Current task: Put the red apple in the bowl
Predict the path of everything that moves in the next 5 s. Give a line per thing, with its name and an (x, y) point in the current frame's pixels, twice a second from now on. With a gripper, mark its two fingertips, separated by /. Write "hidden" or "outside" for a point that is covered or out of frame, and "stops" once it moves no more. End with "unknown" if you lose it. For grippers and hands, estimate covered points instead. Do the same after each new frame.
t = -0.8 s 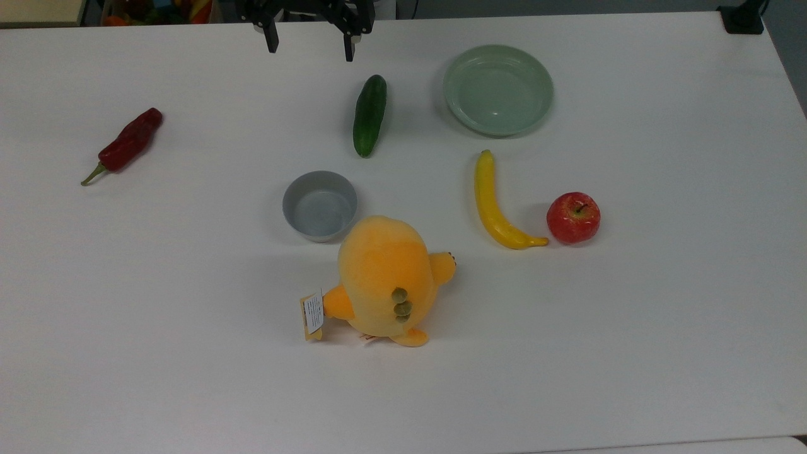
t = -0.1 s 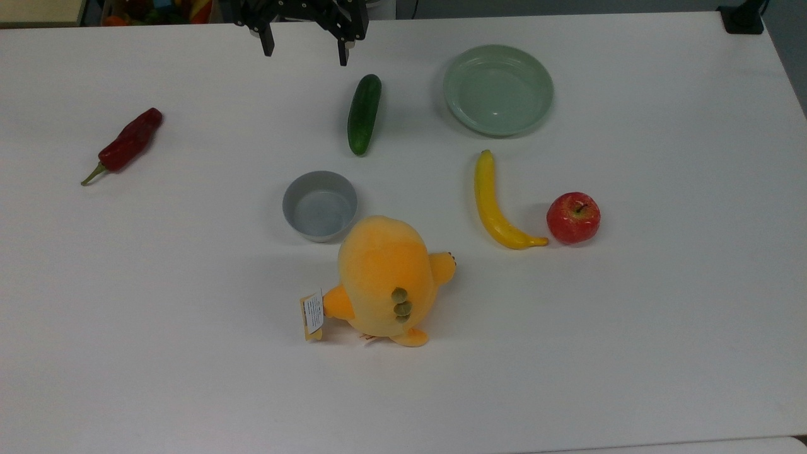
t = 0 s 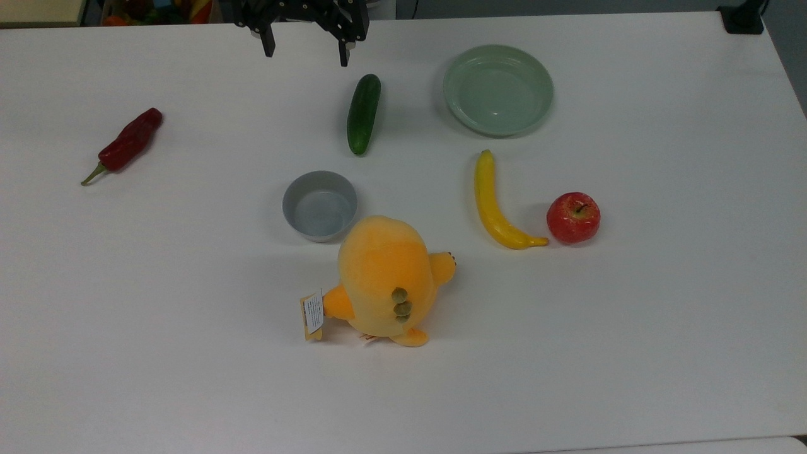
red apple: (574, 218) (574, 218) (574, 218) (574, 218) (574, 218) (574, 218) (574, 218) (578, 219) (584, 219) (573, 180) (478, 138)
gripper: (275, 54)/(342, 62) (294, 67)/(358, 74) (401, 108)/(465, 102) (497, 145)/(559, 132) (535, 183)/(592, 168) (544, 196)/(597, 179) (554, 216)/(606, 198) (565, 224)/(602, 209) (567, 225)/(604, 212) (575, 186)/(619, 174) (453, 137)/(503, 134)

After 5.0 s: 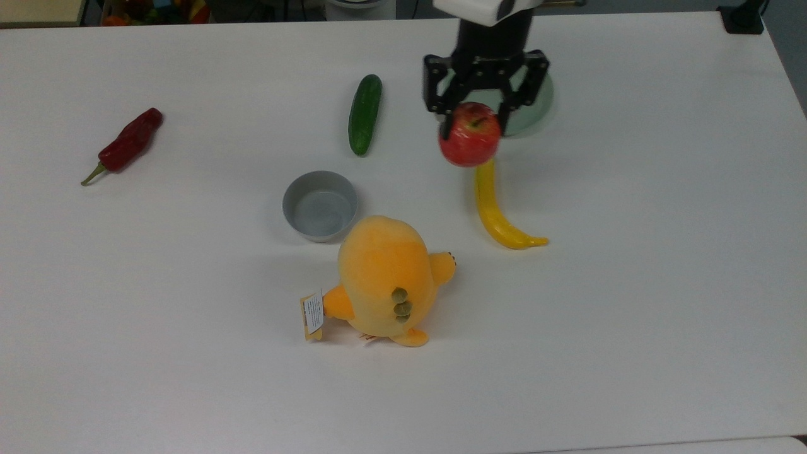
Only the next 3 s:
red apple: (469, 135) (379, 119) (329, 154) (328, 196) (318, 199) (329, 202) (329, 202)
gripper: (444, 134)/(494, 131) (358, 119)/(405, 117) (303, 157)/(349, 155) (309, 195)/(352, 192) (302, 193)/(359, 189) (292, 144)/(354, 145) (294, 70)/(360, 79)

